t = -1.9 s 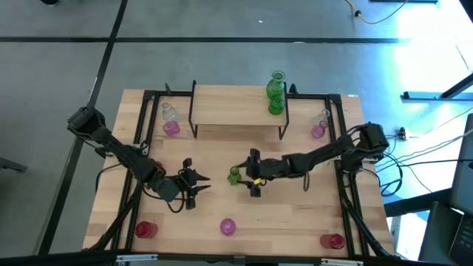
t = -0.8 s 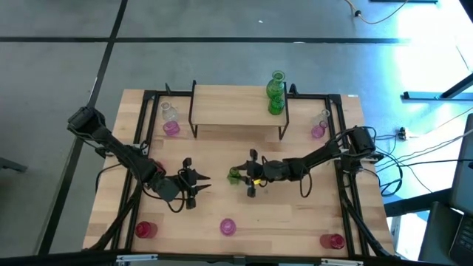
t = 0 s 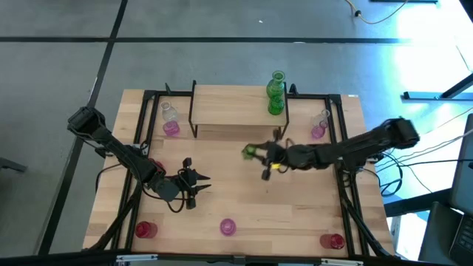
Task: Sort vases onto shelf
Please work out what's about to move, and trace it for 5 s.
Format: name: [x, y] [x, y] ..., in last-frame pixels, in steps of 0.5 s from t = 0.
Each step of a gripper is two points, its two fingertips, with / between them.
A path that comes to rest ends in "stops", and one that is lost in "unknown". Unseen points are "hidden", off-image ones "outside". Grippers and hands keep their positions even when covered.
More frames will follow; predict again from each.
small green glass vase: [249, 153] [273, 126] [273, 120] [274, 119] [275, 119] [275, 119] [276, 118] [277, 116] stops
robot's left gripper: [211, 179]/[211, 185] [211, 179]/[212, 184] [211, 179]/[212, 184] [211, 179]/[212, 184] [211, 179]/[212, 184] [211, 179]/[212, 184] [211, 180]/[211, 186] [211, 180]/[211, 186] [211, 180]/[211, 186] [214, 174]/[215, 180] [225, 182]/[225, 191]
robot's right gripper: [248, 151]/[249, 146] [272, 121]/[274, 118] [272, 113]/[275, 109] [273, 111]/[276, 108] [274, 111]/[277, 107] [275, 112]/[281, 105] [276, 109]/[282, 103] [279, 105]/[286, 98] [280, 104]/[289, 94] [272, 140]/[275, 127] [268, 185]/[267, 171]

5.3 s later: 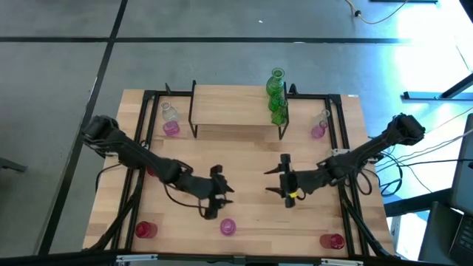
pink ribbed bottle vase: [228, 227] [228, 227] [228, 227] [228, 227] [228, 222] [229, 217] [230, 211] [244, 168] [249, 109] [251, 96] [253, 95]
robot's left gripper: [234, 193]/[233, 202] [233, 205]/[233, 214] [232, 208]/[231, 218] [230, 215]/[228, 224] [228, 220]/[227, 229] [228, 223]/[228, 226] [229, 209]/[229, 209] [242, 166]/[242, 167] [245, 99]/[245, 100] [241, 85]/[242, 86] [249, 86]/[249, 87]
robot's right gripper: [266, 188]/[264, 175] [265, 188]/[264, 175] [265, 188]/[264, 175] [265, 188]/[264, 175] [265, 188]/[265, 175] [264, 185]/[264, 172] [264, 183]/[265, 170] [268, 184]/[270, 172] [269, 186]/[271, 174] [271, 183]/[272, 171] [271, 181]/[273, 169]

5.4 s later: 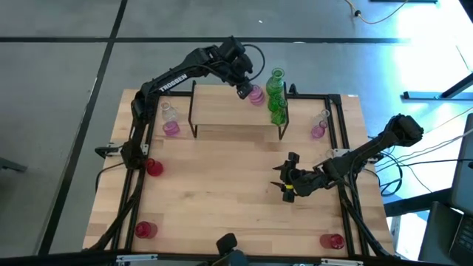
robot's left gripper: [251, 86]/[252, 87] [253, 85]/[255, 88] [244, 92]/[246, 96] [241, 116]/[242, 120] [245, 108]/[246, 111] [251, 118]/[252, 121] [255, 111]/[256, 115] [254, 101]/[256, 104] [253, 95]/[254, 98] [240, 105]/[241, 109] [185, 119]/[187, 122]

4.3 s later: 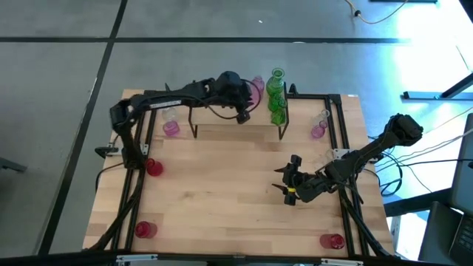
robot's left gripper: [252, 100]/[253, 104] [204, 112]/[206, 116] [173, 120]/[177, 124] [169, 128]/[173, 133] [172, 124]/[175, 130] [171, 123]/[174, 129] [171, 124]/[174, 130] [168, 129]/[171, 134] [172, 135]/[172, 136] [176, 149]/[177, 150] [196, 163]/[196, 164]

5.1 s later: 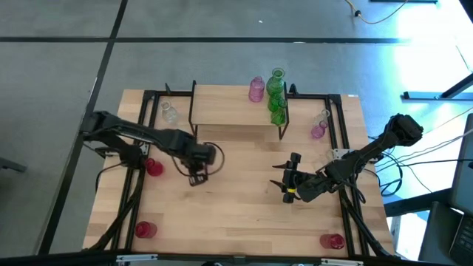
robot's left gripper: [201, 167]/[202, 169] [228, 184]/[229, 186] [234, 186]/[234, 189] [235, 180]/[235, 185] [236, 176]/[237, 181] [236, 177]/[237, 180] [236, 176]/[236, 183] [232, 175]/[231, 182] [227, 174]/[226, 181] stops
robot's right gripper: [270, 179]/[273, 167] [270, 179]/[273, 167] [271, 179]/[273, 167] [271, 179]/[274, 167] [271, 179]/[274, 167] [271, 179]/[274, 167] [271, 180]/[273, 168] [269, 181]/[271, 169] [250, 187]/[252, 174] [235, 182]/[238, 168] [233, 183]/[236, 171]

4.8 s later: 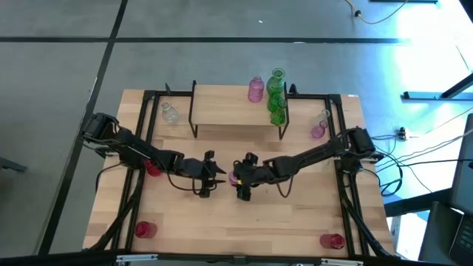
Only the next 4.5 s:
short pink glass vase: [236, 179] [235, 178] [234, 179] [233, 181] [232, 181] [231, 181] [230, 181] [234, 172] [240, 156] [246, 141]
robot's right gripper: [232, 184]/[236, 170] [233, 181]/[236, 173] [234, 182]/[235, 174] [233, 182]/[234, 174] [230, 183]/[232, 174] [230, 182]/[231, 175] [230, 184]/[231, 176] [229, 180]/[229, 175] [236, 169]/[237, 164] [244, 143]/[245, 137]

